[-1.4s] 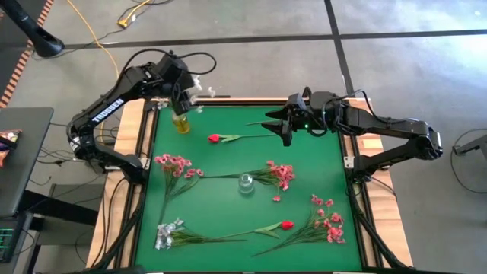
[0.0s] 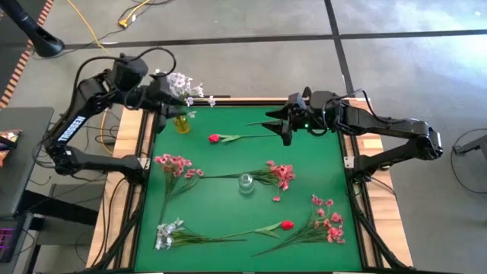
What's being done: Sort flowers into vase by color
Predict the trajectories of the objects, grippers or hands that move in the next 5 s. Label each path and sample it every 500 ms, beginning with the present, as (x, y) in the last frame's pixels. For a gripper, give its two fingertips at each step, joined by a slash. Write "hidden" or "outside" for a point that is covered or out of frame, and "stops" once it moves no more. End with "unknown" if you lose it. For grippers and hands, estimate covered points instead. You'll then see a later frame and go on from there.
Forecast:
white flower bunch: (186, 237) (186, 237) (186, 237) (186, 237) (186, 237) (186, 237) (186, 237) (186, 237) (185, 237) (186, 241) (184, 220)
robot's left gripper: (187, 107)/(187, 115) (196, 137)/(194, 145) (205, 162)/(202, 170) (187, 190)/(185, 198) (185, 217)/(182, 225) (202, 237)/(198, 245) (203, 236)/(201, 244) (199, 235)/(197, 243) (194, 236)/(192, 243) (197, 243)/(197, 243) (199, 221)/(199, 221)
robot's right gripper: (261, 124)/(266, 115) (261, 128)/(265, 119) (260, 144)/(264, 133) (257, 164)/(258, 151) (238, 201)/(238, 187) (243, 227)/(246, 213) (257, 240)/(258, 225) (259, 238)/(260, 223) (258, 236)/(259, 221) (258, 236)/(259, 221) (251, 234)/(250, 219)

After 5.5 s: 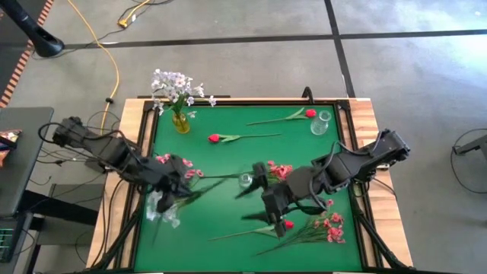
white flower bunch: (179, 201) (195, 176) (200, 166) (199, 165) (199, 156) (200, 146) (201, 125) (203, 76) (201, 78) (198, 84) (197, 83)
robot's left gripper: (192, 193)/(192, 193) (206, 161)/(206, 161) (211, 148)/(211, 148) (210, 146)/(210, 146) (210, 145)/(210, 145) (204, 121)/(204, 129) (180, 95)/(182, 106) (207, 102)/(208, 115) (217, 105)/(217, 117) (216, 105)/(217, 117) (216, 108)/(217, 113)
robot's right gripper: (242, 215)/(235, 195) (239, 161)/(235, 147) (234, 131)/(227, 120) (225, 131)/(220, 122) (225, 127)/(225, 127) (226, 145)/(225, 144) (224, 124)/(224, 123) (213, 116)/(212, 115) stops

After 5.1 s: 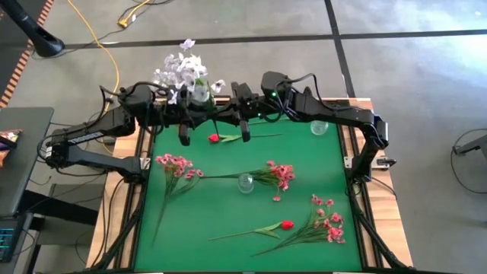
white flower bunch: (196, 82) (196, 80) (191, 90) (184, 109) (176, 109) (167, 101) (157, 93) (143, 94) (131, 93) stops
robot's left gripper: (216, 109)/(216, 112) (216, 111)/(216, 111) (199, 103)/(199, 104) (188, 117)/(188, 117) (181, 107)/(181, 107) (177, 102)/(177, 102) (171, 101)/(171, 101) (165, 100)/(165, 100) (153, 99)/(153, 99) (162, 103)/(162, 103) (170, 116)/(170, 116)
robot's right gripper: (211, 118)/(211, 116) (211, 122)/(210, 115) (220, 113)/(219, 100) (225, 119)/(225, 106) (224, 121)/(224, 108) (226, 127)/(225, 114) (228, 129)/(227, 116) (228, 130)/(228, 117) (229, 135)/(227, 121) stops

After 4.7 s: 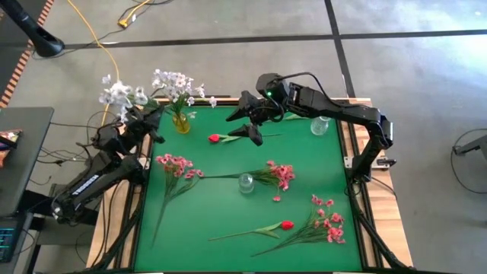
white flower bunch: (133, 97) (130, 94) (125, 92) (123, 95) (130, 94) (139, 91) (154, 93) (162, 95) (164, 96) (164, 98) (166, 102)
robot's left gripper: (165, 107)/(165, 107) (159, 109)/(159, 109) (144, 105)/(144, 105) (153, 102)/(153, 102) (155, 102)/(155, 102) (161, 99)/(161, 99) (170, 103)/(170, 103) (176, 109)/(176, 109) (178, 113)/(178, 113) stops

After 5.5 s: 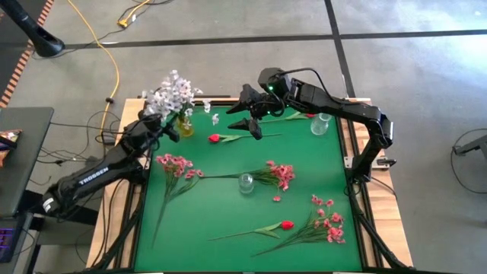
robot's left gripper: (171, 112)/(177, 116) (172, 116)/(178, 120) (176, 128)/(180, 133) (176, 149)/(174, 155) (153, 138)/(147, 147) (174, 141)/(167, 151) (191, 148)/(186, 158) (191, 167)/(189, 176) (208, 171)/(208, 179) (222, 171)/(222, 179) (226, 174)/(226, 181)
robot's right gripper: (229, 128)/(228, 114) (229, 127)/(228, 114) (229, 128)/(227, 114) (227, 126)/(226, 112) (227, 127)/(227, 115) (243, 154)/(244, 143) (259, 170)/(259, 157) (266, 173)/(264, 159) (275, 171)/(274, 157) (277, 175)/(277, 162) (274, 171)/(274, 159)

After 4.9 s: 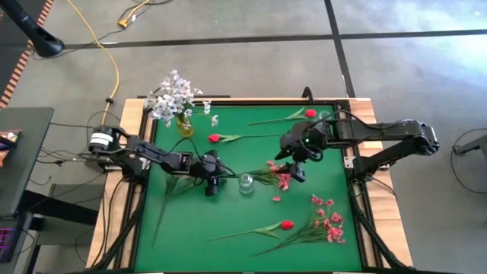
pink flower bunch: (263, 177) (264, 163) (265, 149) (261, 131) (255, 112) (250, 94) (253, 97) (257, 100) (260, 102) (267, 99) (291, 84)
robot's left gripper: (226, 173)/(226, 181) (226, 176)/(226, 177) (228, 161)/(228, 161) (231, 139)/(231, 139) (225, 127)/(225, 127) (225, 135)/(225, 135) (227, 137)/(227, 137) (228, 139)/(228, 139) (228, 139)/(228, 139) (228, 137)/(228, 140) (229, 135)/(229, 143)
robot's right gripper: (276, 173)/(276, 160) (269, 164)/(270, 152) (265, 154)/(266, 142) (259, 153)/(258, 140) (249, 158)/(250, 144) (231, 138)/(232, 125) (231, 135)/(232, 122) (231, 134)/(232, 122) (231, 130)/(232, 123) (233, 126)/(234, 125) (282, 102)/(282, 102)

